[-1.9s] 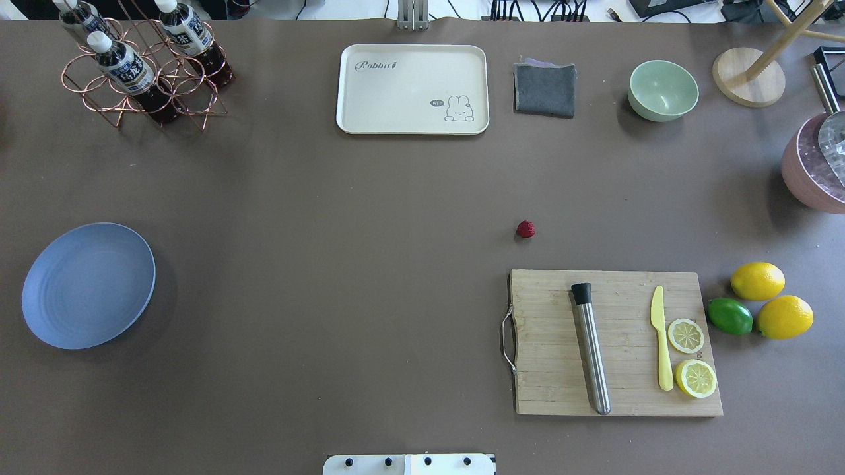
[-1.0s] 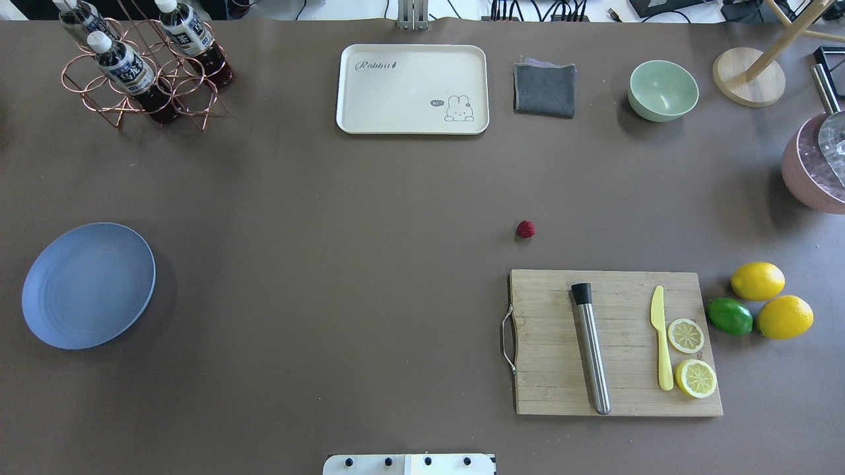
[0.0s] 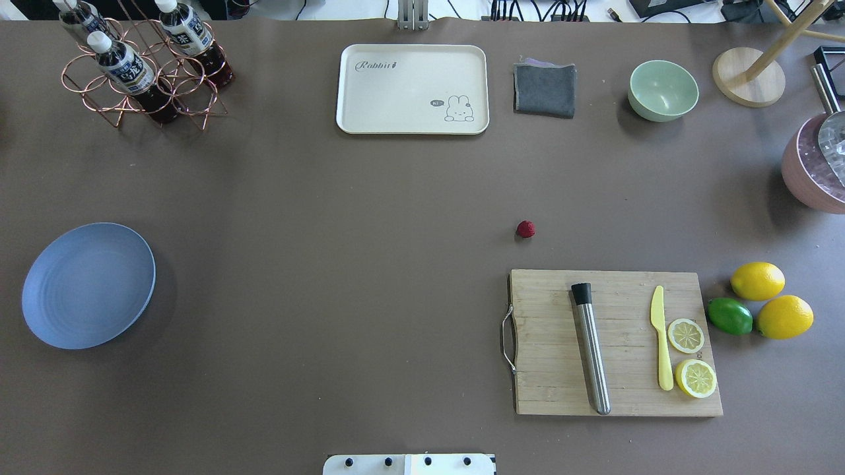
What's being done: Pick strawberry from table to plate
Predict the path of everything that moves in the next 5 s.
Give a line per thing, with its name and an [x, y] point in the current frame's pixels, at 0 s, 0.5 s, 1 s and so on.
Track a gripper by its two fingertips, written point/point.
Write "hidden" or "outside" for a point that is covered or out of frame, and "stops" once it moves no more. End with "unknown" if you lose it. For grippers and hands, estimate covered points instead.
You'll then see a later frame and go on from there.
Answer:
blue plate: [88, 285] [88, 285] [88, 285] [88, 285] [88, 285] [88, 285] [92, 282] [114, 268] [160, 241] [248, 240] [321, 264]
robot's left gripper: outside outside outside outside [11, 228]/[50, 235] [39, 241]/[67, 247] [55, 249]/[65, 251] [64, 255]/[66, 255] [102, 239]/[104, 239] [188, 251]/[189, 250] [297, 271]/[298, 270]
robot's right gripper: outside outside outside outside outside outside outside outside [804, 151]/outside [702, 165]/[748, 164] [614, 186]/[662, 188]

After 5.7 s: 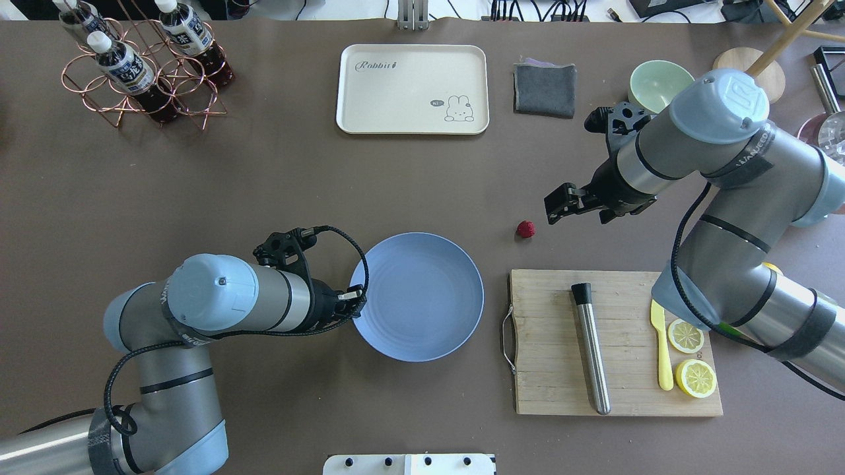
red strawberry: [526, 230] [526, 230] [526, 230] [526, 230] [526, 230] [520, 224] [491, 233] [450, 267] hidden hidden hidden
robot's left gripper: [355, 310]/[357, 310] [354, 312]/[356, 312] [355, 312]/[357, 311] [351, 313]/[362, 309] [341, 316]/[371, 304] [342, 312]/[372, 300] [306, 281]/[335, 272] [222, 240]/[251, 235] [184, 225]/[213, 222] [169, 226]/[200, 224] [167, 227]/[198, 225]
robot's right gripper: [550, 219]/[598, 218] [526, 232]/[574, 230] [516, 232]/[561, 230] [509, 226]/[550, 223] [514, 231]/[541, 229] [511, 226]/[527, 225] [490, 223]/[506, 223] [440, 267]/[457, 267] [415, 300]/[432, 299] [408, 307]/[425, 306] [410, 308]/[427, 307]

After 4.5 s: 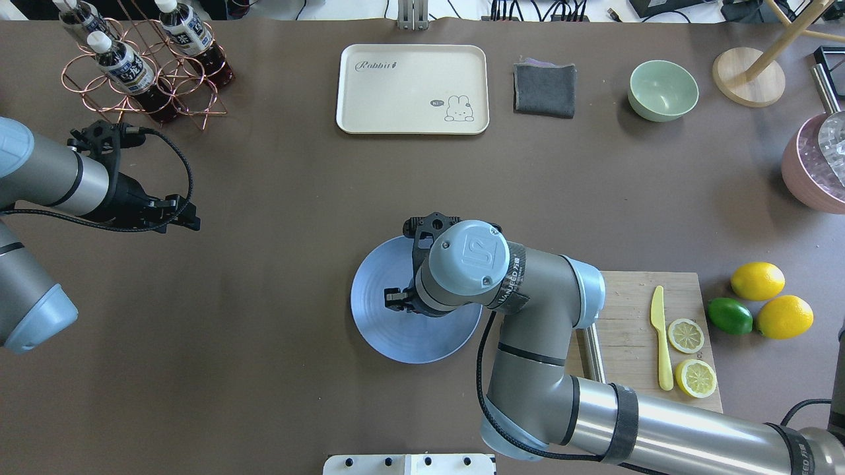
robot's left gripper: [169, 226]/[200, 224] [167, 227]/[198, 225] [168, 226]/[199, 224] [165, 221]/[196, 218] [101, 175]/[133, 173] outside outside outside outside outside outside
robot's right gripper: [408, 307]/[425, 306] [410, 308]/[427, 307] [410, 307]/[429, 306] [400, 291]/[447, 290] [472, 204]/[527, 209] [656, 152]/[708, 147] outside outside outside stops

